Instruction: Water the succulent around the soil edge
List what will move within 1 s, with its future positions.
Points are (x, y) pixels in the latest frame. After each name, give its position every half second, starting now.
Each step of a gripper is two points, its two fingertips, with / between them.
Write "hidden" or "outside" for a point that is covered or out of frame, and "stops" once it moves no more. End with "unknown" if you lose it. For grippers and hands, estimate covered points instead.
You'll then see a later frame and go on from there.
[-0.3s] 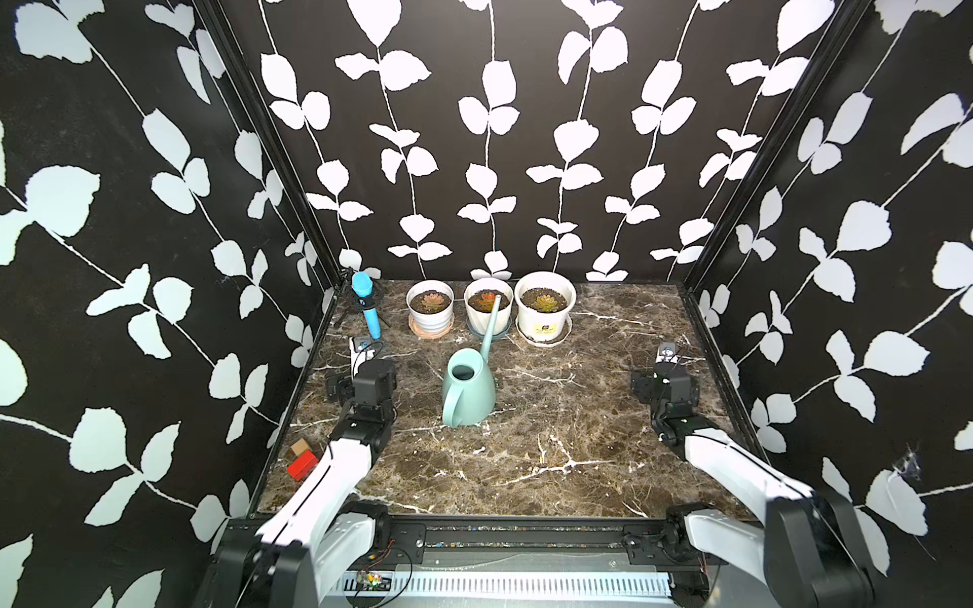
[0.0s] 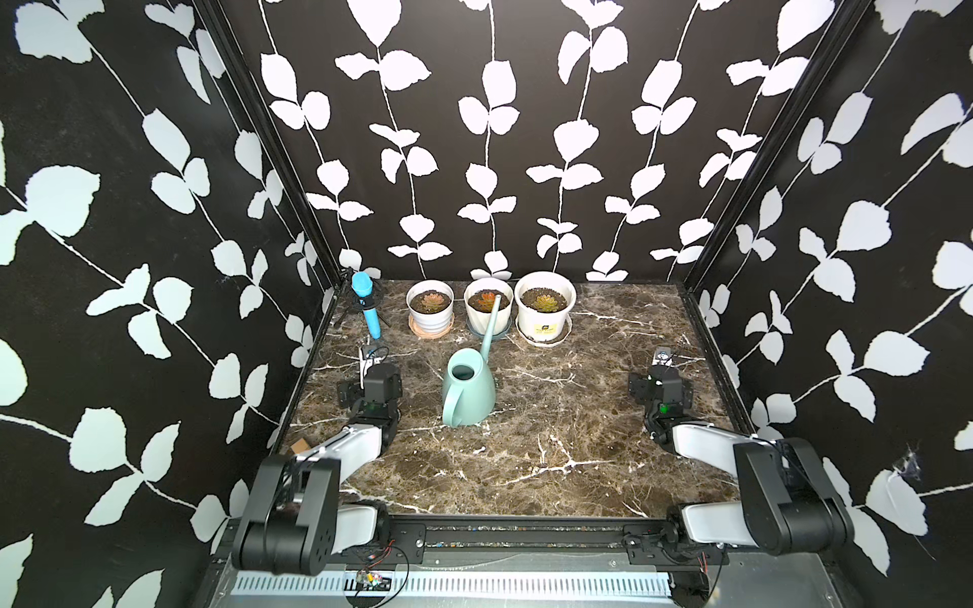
left gripper: (360, 348)/(385, 348) (382, 345)/(394, 345) (383, 344)/(395, 344)

